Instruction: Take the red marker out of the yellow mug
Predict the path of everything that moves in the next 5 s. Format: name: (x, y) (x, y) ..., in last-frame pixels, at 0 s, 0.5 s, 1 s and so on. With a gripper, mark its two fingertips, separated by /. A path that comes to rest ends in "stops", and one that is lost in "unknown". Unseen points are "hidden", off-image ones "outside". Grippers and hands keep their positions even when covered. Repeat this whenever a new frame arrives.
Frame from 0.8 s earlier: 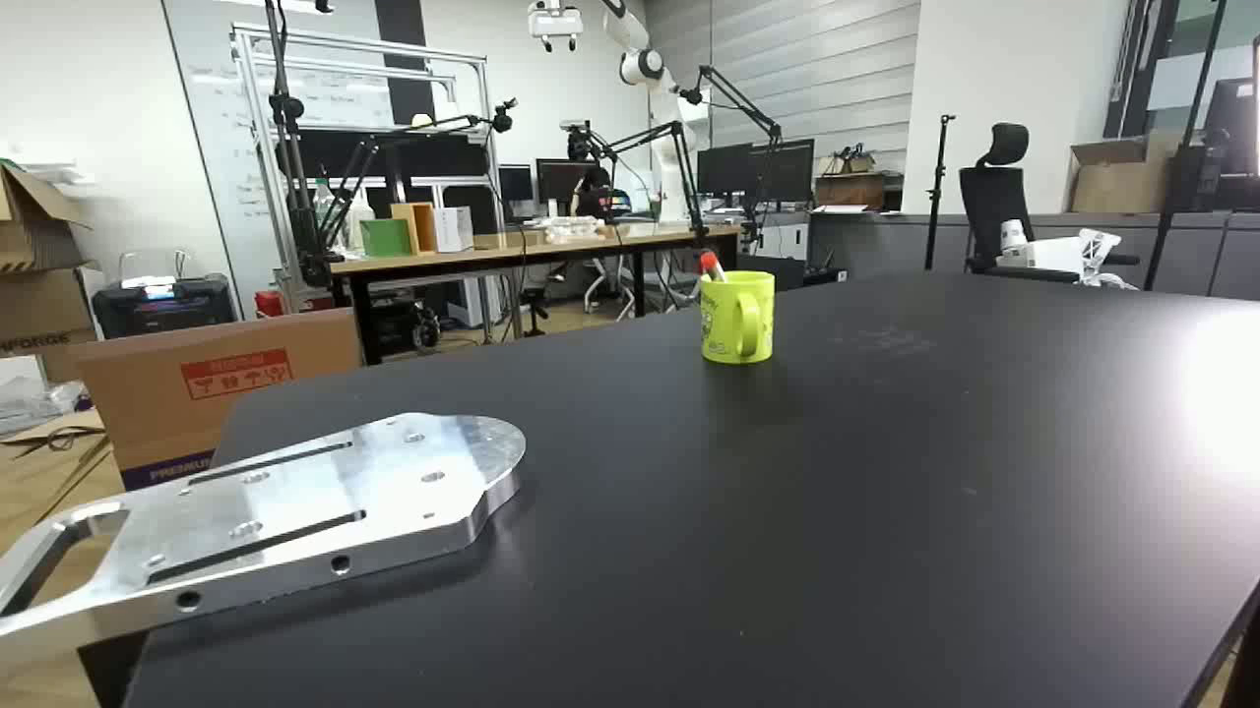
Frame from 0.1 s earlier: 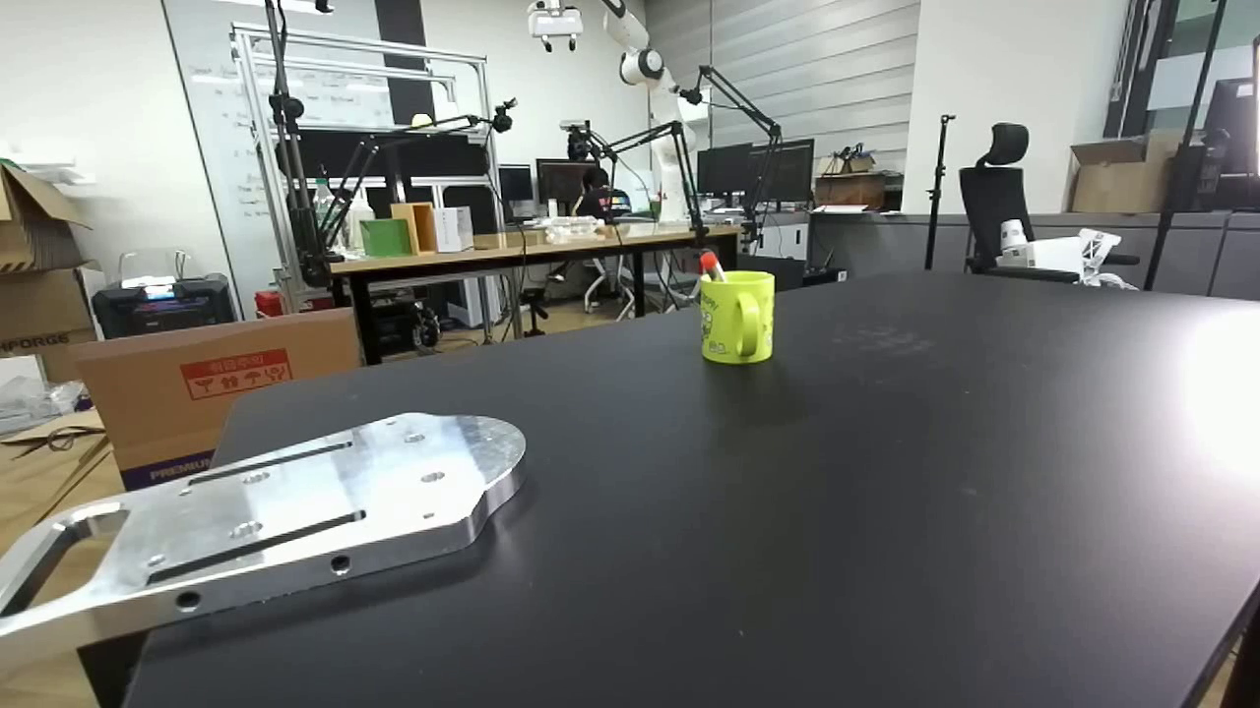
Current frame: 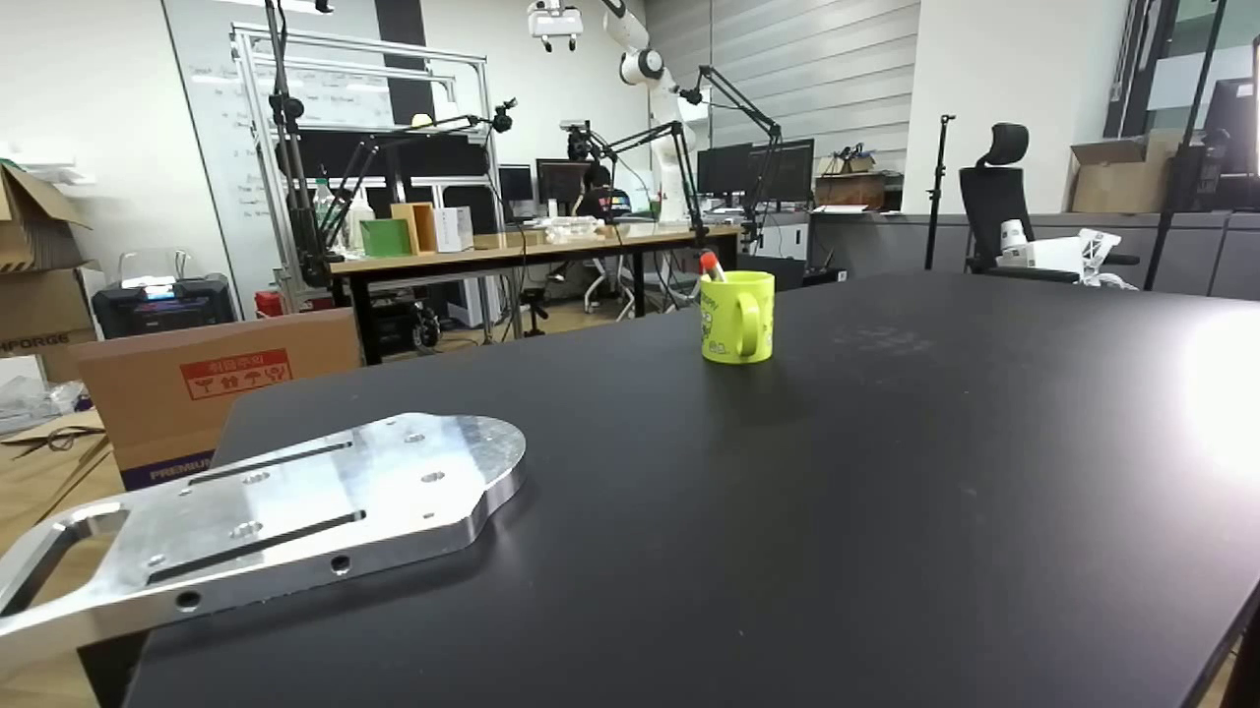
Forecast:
gripper: outside (1224, 16)/(1185, 31) (1002, 77)/(989, 92) (844, 105)/(849, 115) (838, 107)/(843, 117) (824, 115)/(835, 129) (753, 176)/(782, 194) (716, 226)/(749, 246) (709, 243)/(743, 264) (709, 267)/(730, 280) (719, 271)/(726, 276)

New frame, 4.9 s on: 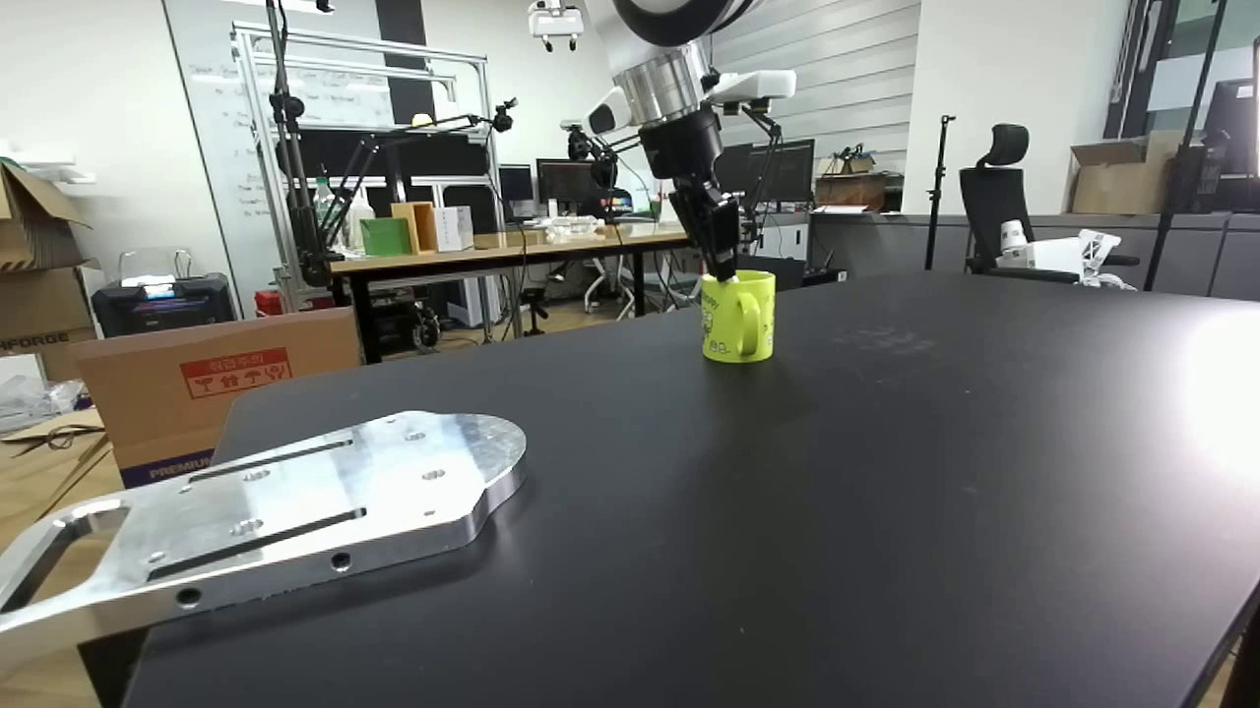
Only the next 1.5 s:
red marker: (732, 303) (736, 244) (771, 205) (842, 245)
gripper: (718, 274)/(725, 279) (718, 229)/(725, 232) (742, 161)/(749, 163) (808, 212)/(816, 214)

